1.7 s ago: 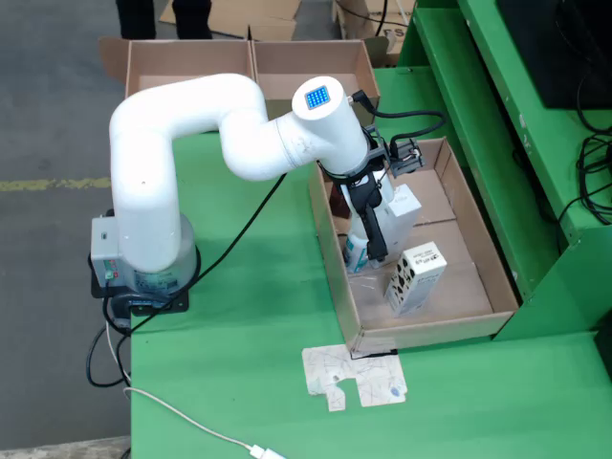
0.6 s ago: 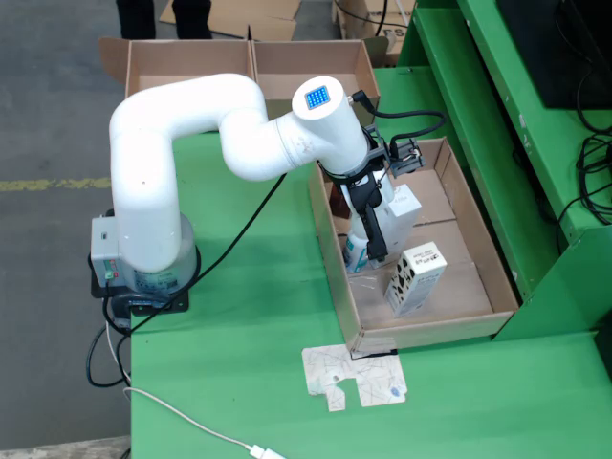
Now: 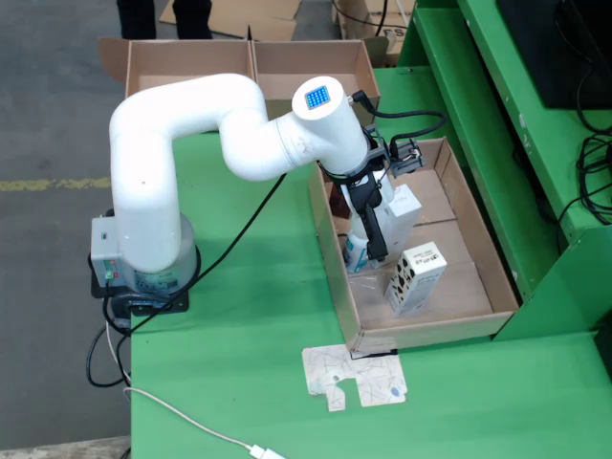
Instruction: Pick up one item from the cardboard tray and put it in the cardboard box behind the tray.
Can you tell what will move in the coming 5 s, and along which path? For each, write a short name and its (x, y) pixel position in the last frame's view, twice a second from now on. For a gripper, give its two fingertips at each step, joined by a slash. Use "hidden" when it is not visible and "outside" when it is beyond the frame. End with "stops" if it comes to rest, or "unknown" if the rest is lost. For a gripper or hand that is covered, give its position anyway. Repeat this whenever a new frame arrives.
black two-finger gripper: (380, 259)/(371, 210) (377, 260)/(369, 211) (374, 261)/(366, 212) (369, 261)/(362, 212) (366, 261)/(359, 212) (365, 260)/(359, 211) (364, 254)/(357, 205) (365, 249)/(358, 201) (367, 245)/(360, 197) (370, 246)/(362, 198) (378, 251)/(369, 203)

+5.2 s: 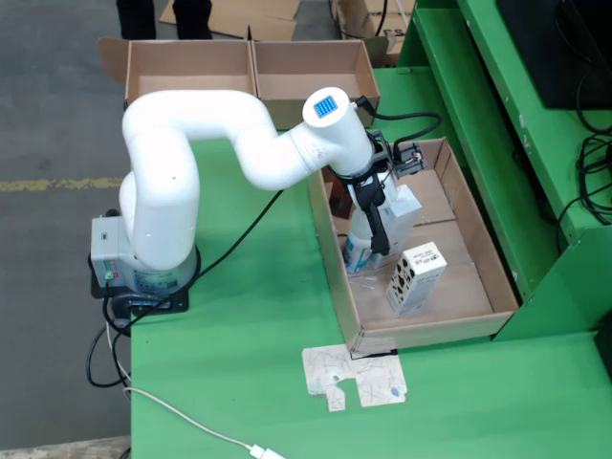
black two-finger gripper: (382, 253)/(373, 206) (381, 254)/(372, 206) (378, 243)/(369, 196) (373, 242)/(365, 194) (368, 242)/(361, 194) (362, 242)/(355, 194) (354, 243)/(349, 195) (355, 249)/(350, 201) (358, 251)/(352, 203) stops

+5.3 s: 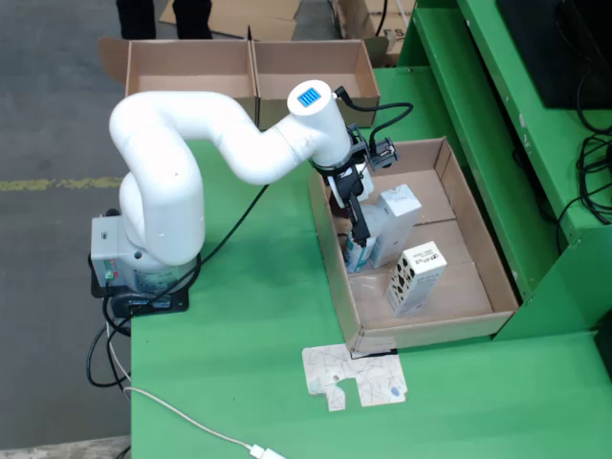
black two-finger gripper: (361, 245)/(355, 197) (361, 242)/(354, 194) (360, 242)/(354, 194) (365, 248)/(358, 201) (369, 252)/(362, 204) (370, 255)/(364, 208) (371, 258)/(364, 210) (373, 259)/(365, 211) (376, 260)/(368, 212) (379, 262)/(370, 214) (380, 264)/(371, 216)

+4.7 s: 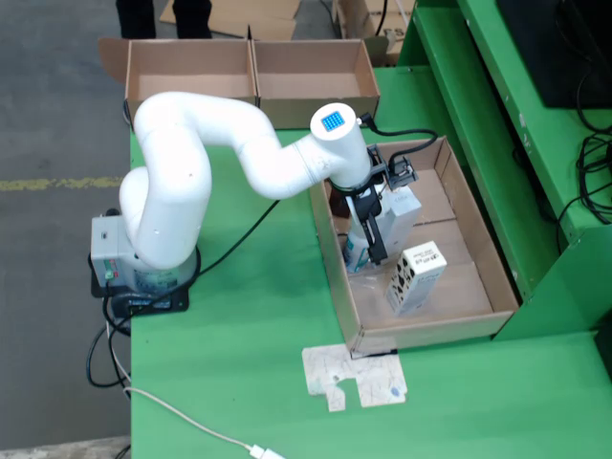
black two-finger gripper: (380, 263)/(371, 215) (380, 264)/(371, 216) (380, 264)/(371, 216) (380, 264)/(371, 216) (377, 255)/(372, 221) (376, 254)/(372, 222) (375, 252)/(372, 224) (375, 251)/(372, 225) (374, 251)/(371, 225) (373, 249)/(371, 223) (374, 243)/(372, 217)

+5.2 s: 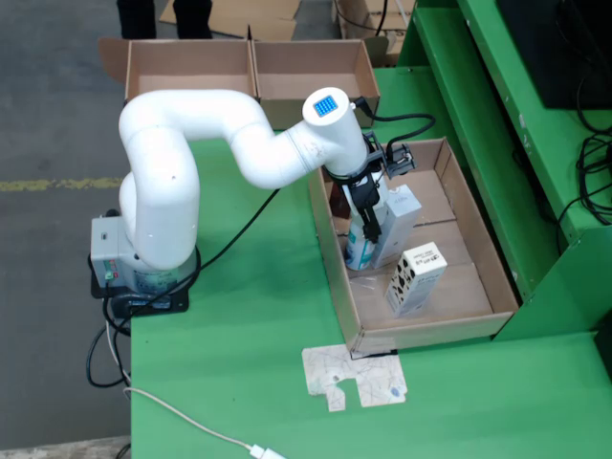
white bottle with teal label: (365, 233) (365, 226) (367, 224) (369, 221) (373, 215) (375, 212) (374, 215) (374, 217) (382, 214) (402, 203) (418, 183)
black two-finger gripper: (374, 241)/(372, 215) (373, 233)/(371, 207) (375, 231)/(373, 205) (376, 228)/(375, 202) (380, 222)/(379, 196) (383, 219)/(382, 193) (383, 221)/(383, 195) (384, 223)/(384, 197) (392, 220)/(391, 194) (410, 209)/(409, 183) (423, 189)/(420, 163)

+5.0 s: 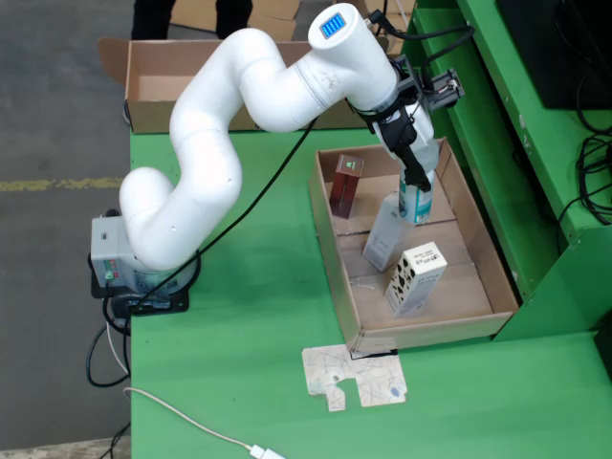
white bottle with teal label: (418, 183) (418, 183) (417, 182) (403, 179) (387, 177) (377, 172) (365, 163) (363, 158) (368, 150) (367, 141) (356, 133)
black two-finger gripper: (423, 189)/(420, 163) (423, 189)/(420, 163) (422, 189)/(419, 162) (408, 187)/(405, 160) (393, 186)/(390, 159) (382, 182)/(380, 155) (370, 174)/(367, 147) (368, 169)/(365, 142) (374, 161)/(370, 134) (382, 149)/(373, 123) (386, 138)/(370, 112)

